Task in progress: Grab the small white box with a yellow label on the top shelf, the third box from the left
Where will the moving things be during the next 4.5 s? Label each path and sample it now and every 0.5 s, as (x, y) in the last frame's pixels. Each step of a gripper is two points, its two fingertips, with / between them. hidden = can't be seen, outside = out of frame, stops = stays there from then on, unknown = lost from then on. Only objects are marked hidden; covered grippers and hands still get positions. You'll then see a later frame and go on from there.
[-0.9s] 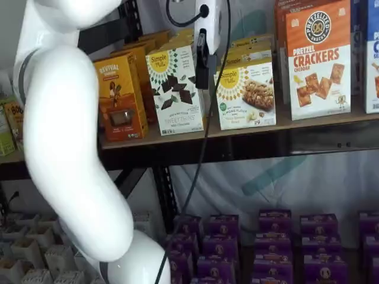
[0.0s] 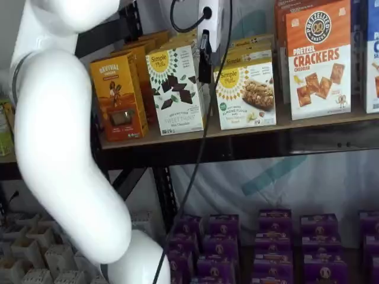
small white box with yellow label: (246, 96) (246, 96) (246, 96) (246, 96) (246, 96) (245, 97) (245, 97) (245, 97) (244, 98) (238, 101)
gripper: (205, 81)/(213, 61) (217, 80)/(224, 59) (227, 84)/(232, 66) (229, 91)/(234, 75) (229, 94)/(234, 79) (229, 93)/(233, 80) (230, 92)/(233, 81) (230, 91)/(233, 82) (230, 90)/(231, 84) (225, 92)/(227, 87)

